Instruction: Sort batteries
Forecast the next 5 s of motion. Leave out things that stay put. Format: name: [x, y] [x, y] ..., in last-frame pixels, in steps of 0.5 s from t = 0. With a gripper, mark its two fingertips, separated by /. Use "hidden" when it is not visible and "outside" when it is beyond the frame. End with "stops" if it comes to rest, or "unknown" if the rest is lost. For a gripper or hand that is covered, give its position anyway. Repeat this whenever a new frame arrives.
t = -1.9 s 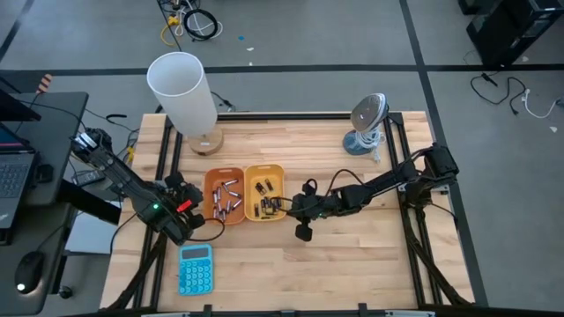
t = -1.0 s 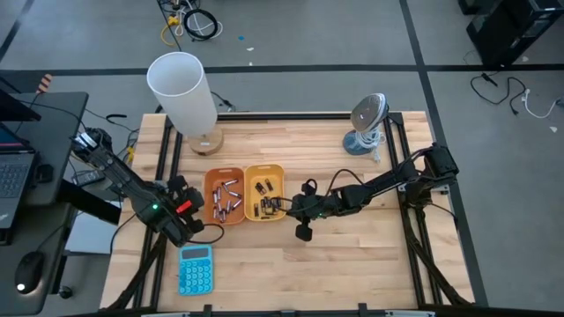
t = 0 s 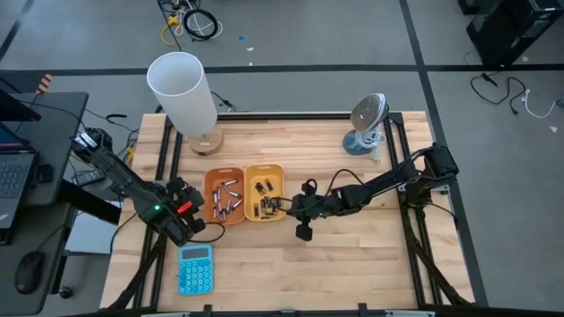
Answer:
robot's left gripper: [202, 201]/[202, 201] [203, 197]/[203, 197] [201, 198]/[201, 198] [227, 209]/[227, 209] [238, 188]/[238, 188] [216, 184]/[216, 184] [215, 184]/[215, 184] [214, 185]/[214, 185] [221, 196]/[221, 196] [224, 189]/[224, 189] [224, 189]/[224, 189]
robot's right gripper: [286, 213]/[286, 213] [286, 213]/[286, 213] [291, 216]/[291, 216] [293, 199]/[293, 199] [299, 167]/[299, 167] [327, 178]/[327, 178] [345, 175]/[345, 175] [359, 173]/[359, 173] [352, 185]/[352, 185] stops

